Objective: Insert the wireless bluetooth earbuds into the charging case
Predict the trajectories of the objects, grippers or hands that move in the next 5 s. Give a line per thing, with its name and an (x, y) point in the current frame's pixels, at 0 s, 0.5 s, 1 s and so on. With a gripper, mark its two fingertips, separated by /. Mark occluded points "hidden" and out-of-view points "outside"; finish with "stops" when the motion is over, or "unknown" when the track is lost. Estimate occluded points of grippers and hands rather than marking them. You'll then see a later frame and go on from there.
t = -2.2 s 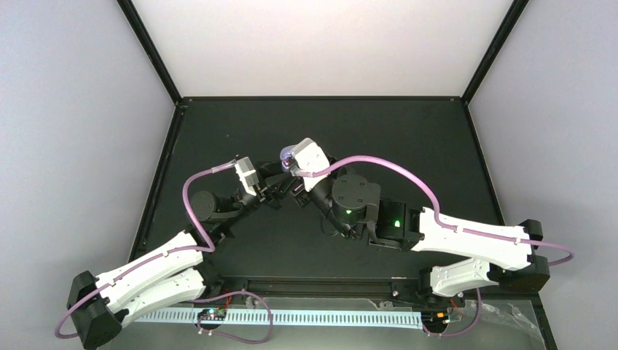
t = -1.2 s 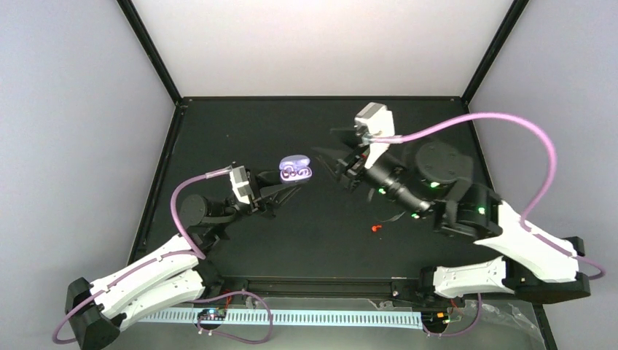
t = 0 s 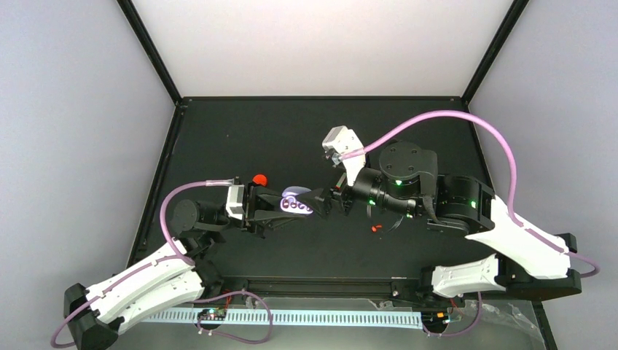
right gripper: (295, 198)/(297, 196) (293, 197)/(295, 195) (292, 197)/(294, 195) (290, 199)/(292, 197) (289, 202)/(291, 199) (285, 202)/(287, 199) (299, 201)/(301, 197) (303, 219)/(309, 197) (293, 221)/(302, 197) (287, 218)/(299, 193) (283, 218)/(296, 193)

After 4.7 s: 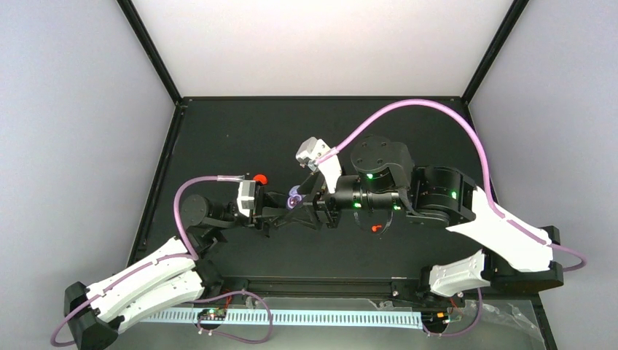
lavender charging case: (303, 199) (304, 199) (305, 198) (304, 197) (301, 196) (294, 191) (284, 203) (282, 207) (279, 211) stops
purple clip earbud: (294, 201) (294, 200) (295, 199) hidden (330, 236) (347, 224) stops
second purple clip earbud: hidden hidden hidden hidden hidden (301, 195) (292, 209) (289, 212) (286, 215) stops
left gripper: (308, 199)/(309, 215) (309, 199)/(310, 214) (310, 198)/(311, 214) (309, 197)/(310, 213) (306, 196)/(308, 212) (299, 191)/(302, 204) (289, 204)/(293, 218) (286, 208)/(290, 221) (284, 211)/(288, 224) stops
right gripper: (285, 217)/(297, 191) (281, 220)/(296, 194) (279, 221)/(295, 196) (289, 212)/(302, 190) (295, 201)/(298, 197) (347, 185)/(351, 181) (347, 219)/(350, 206) (346, 221)/(348, 208) stops

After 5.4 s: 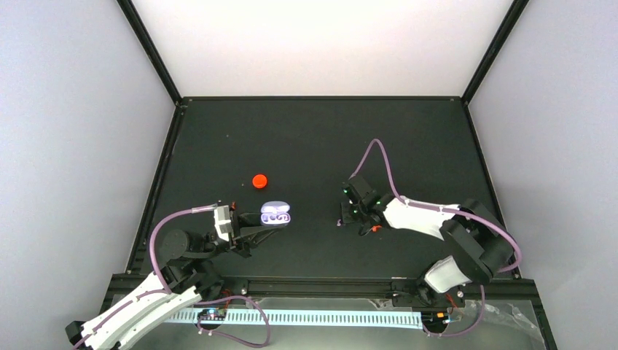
right gripper: (343, 224)/(345, 212) (339, 227)/(341, 215) (336, 230)/(337, 217) (339, 229)/(340, 216) (347, 228)/(348, 215) (355, 227)/(356, 214) (330, 220)/(333, 209) (334, 222)/(335, 213) (341, 224)/(342, 214) stops

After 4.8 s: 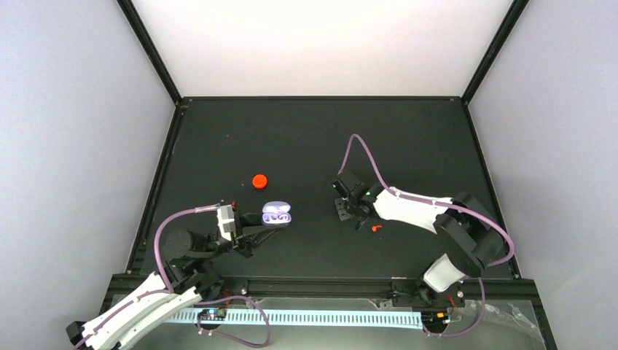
right gripper: (341, 219)/(341, 210) (341, 219)/(341, 210) (335, 215)/(336, 205) (334, 216)/(334, 206) (337, 216)/(334, 207) (340, 215)/(334, 205) (333, 219)/(333, 210) (333, 225)/(332, 215) (333, 227)/(331, 217) (330, 226)/(329, 217) (327, 225)/(326, 216)

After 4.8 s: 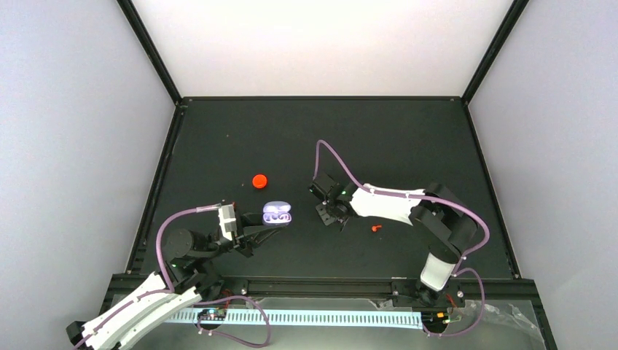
right gripper: (326, 224)/(325, 216) (329, 225)/(328, 217) (330, 226)/(329, 218) (333, 228)/(332, 219) (343, 232)/(342, 223) (344, 222)/(346, 213) (342, 219)/(344, 211) (341, 222)/(343, 214) (341, 225)/(342, 216) (336, 224)/(337, 214) (329, 215)/(331, 207)

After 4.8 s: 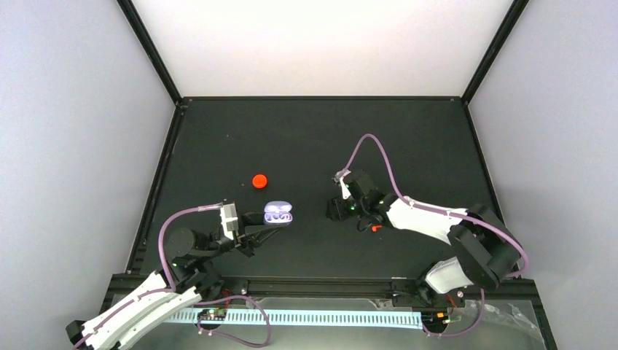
right gripper: (327, 218)/(329, 208) (331, 211)/(334, 204) (327, 221)/(329, 213) (329, 217)/(332, 210) (331, 212)/(335, 207) (332, 210)/(338, 206) (332, 210)/(341, 207) (332, 211)/(343, 209) (332, 212)/(343, 211) (332, 214)/(344, 213) (334, 216)/(346, 215)

